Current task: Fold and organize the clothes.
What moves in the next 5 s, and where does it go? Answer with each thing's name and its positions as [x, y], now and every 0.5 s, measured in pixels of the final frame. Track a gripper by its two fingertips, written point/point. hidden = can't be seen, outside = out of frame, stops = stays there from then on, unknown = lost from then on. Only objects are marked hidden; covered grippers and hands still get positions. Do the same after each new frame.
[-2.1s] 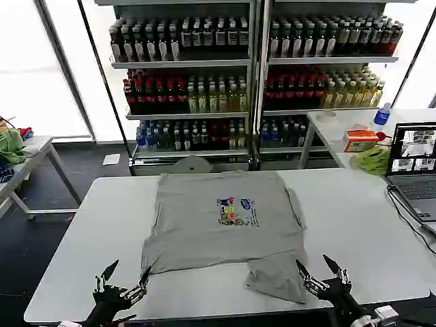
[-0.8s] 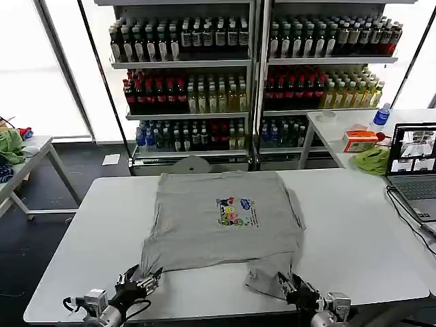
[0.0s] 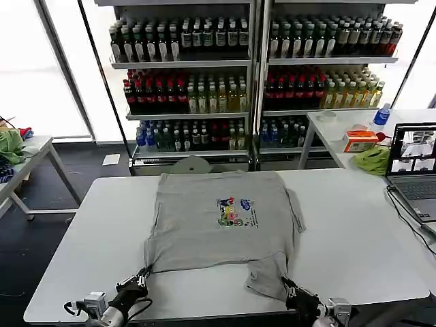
gray printed shirt: [223, 226] [223, 228] [225, 224] [228, 218] [225, 211] [225, 210] [225, 210] [225, 210] [225, 210] [226, 211] [225, 214]
robot's left gripper: [152, 266]/[152, 266] [148, 266]/[148, 266] [145, 258]/[145, 258] [149, 234]/[149, 234] [154, 216]/[155, 216] [148, 210]/[167, 210] [139, 212]/[160, 212] [147, 230]/[167, 231] [160, 238]/[160, 238] [160, 239]/[161, 239] [160, 244]/[160, 244]
robot's right gripper: [280, 277]/[280, 277] [284, 278]/[284, 278] [290, 259]/[290, 259] [289, 227]/[289, 227] [278, 208]/[278, 208] [260, 200]/[281, 196] [272, 207]/[294, 203] [292, 227]/[296, 226] [297, 236]/[297, 236] [296, 238]/[296, 238] [291, 243]/[291, 243]

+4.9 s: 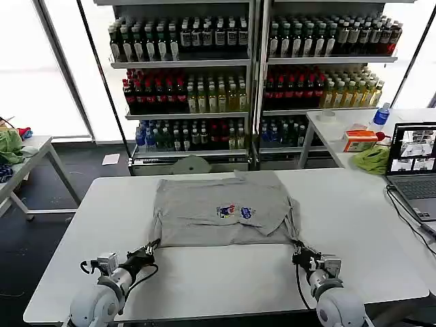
gray printed shirt: [225, 212] [225, 221] [221, 239] [215, 255] stops
robot's left gripper: [160, 242]/[161, 242] [154, 256]/[154, 256] [139, 281]/[140, 281] [116, 296]/[143, 298] [102, 290]/[129, 293] [101, 263]/[126, 266] [115, 233]/[136, 236] [124, 217]/[143, 219] [136, 214]/[147, 215] [143, 220]/[143, 220] [146, 224]/[146, 224]
robot's right gripper: [291, 241]/[291, 241] [294, 255]/[294, 255] [295, 275]/[295, 275] [279, 297]/[303, 288] [283, 280]/[307, 271] [281, 232]/[302, 225] [259, 197]/[277, 191] [248, 191]/[265, 187] [252, 193]/[252, 193] [249, 194]/[249, 194] [248, 194]/[248, 194]

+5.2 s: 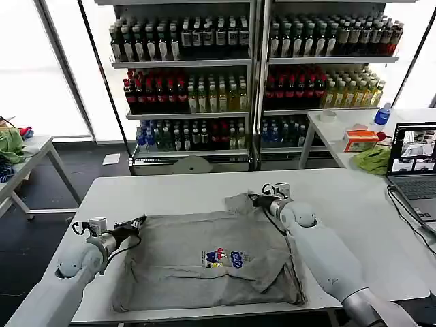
gray printed shirt: [214, 257] [213, 258] [212, 260] [212, 264] [213, 271] [215, 276] [215, 276] [215, 276] [215, 276] [208, 275] [167, 273]
robot's left gripper: [146, 223]/[146, 223] [145, 217]/[145, 217] [144, 212]/[144, 212] [140, 221]/[140, 221] [138, 250]/[140, 250] [121, 261]/[145, 265] [111, 265]/[137, 264] [114, 273]/[139, 269] [135, 278]/[135, 278] [136, 277]/[136, 276] [85, 264]/[86, 264]
robot's right gripper: [248, 193]/[248, 193] [251, 189]/[251, 189] [261, 194]/[261, 194] [280, 210]/[280, 210] [284, 239]/[284, 239] [279, 241]/[301, 234] [292, 224]/[315, 215] [294, 221]/[318, 212] [295, 219]/[319, 210] [297, 217]/[321, 210] [296, 213]/[320, 205]

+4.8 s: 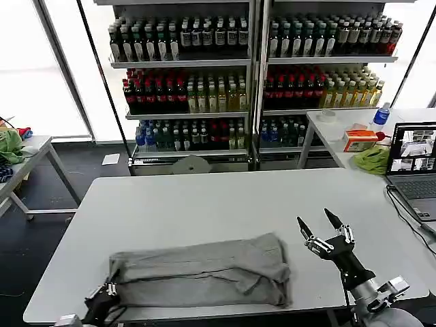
gray printed shirt: [200, 275] [118, 271] [108, 268] [134, 268] [142, 270] stops
robot's left gripper: [116, 269]/[116, 269] [28, 260]/[28, 260] [38, 231]/[38, 231] [119, 233]/[120, 233] [157, 243]/[157, 243] [155, 248]/[177, 248] [132, 235]/[155, 232] [96, 252]/[119, 246] [99, 267]/[121, 261] [115, 268]/[115, 267] [114, 261]/[114, 261]
robot's right gripper: [297, 214]/[321, 207] [296, 212]/[319, 205] [299, 215]/[322, 208] [301, 219]/[325, 213] [298, 224]/[321, 217] [298, 224]/[321, 216] [296, 221]/[319, 213] [292, 220]/[315, 212] [290, 219]/[313, 211] stops

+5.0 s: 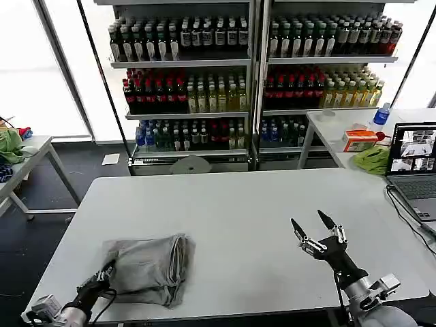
gray printed shirt: [143, 270] [91, 265] [67, 259] [102, 259] [135, 259] [168, 259] [188, 259] [188, 259] [191, 260] [220, 256] [231, 254]
robot's left gripper: [114, 261]/[114, 261] [51, 252]/[52, 252] [38, 233]/[39, 233] [151, 246]/[152, 246] [193, 234]/[212, 229] [190, 220]/[208, 214] [164, 218]/[181, 212] [158, 220]/[175, 214] [149, 223]/[166, 216] [143, 223]/[160, 217] [132, 219]/[152, 214]
robot's right gripper: [292, 216]/[315, 209] [291, 213]/[314, 205] [292, 213]/[315, 207] [291, 221]/[313, 215] [266, 234]/[286, 228] [235, 239]/[253, 235] [212, 249]/[230, 248] [212, 248]/[212, 248] [220, 247]/[220, 247] [249, 246]/[249, 246] [261, 240]/[280, 237]

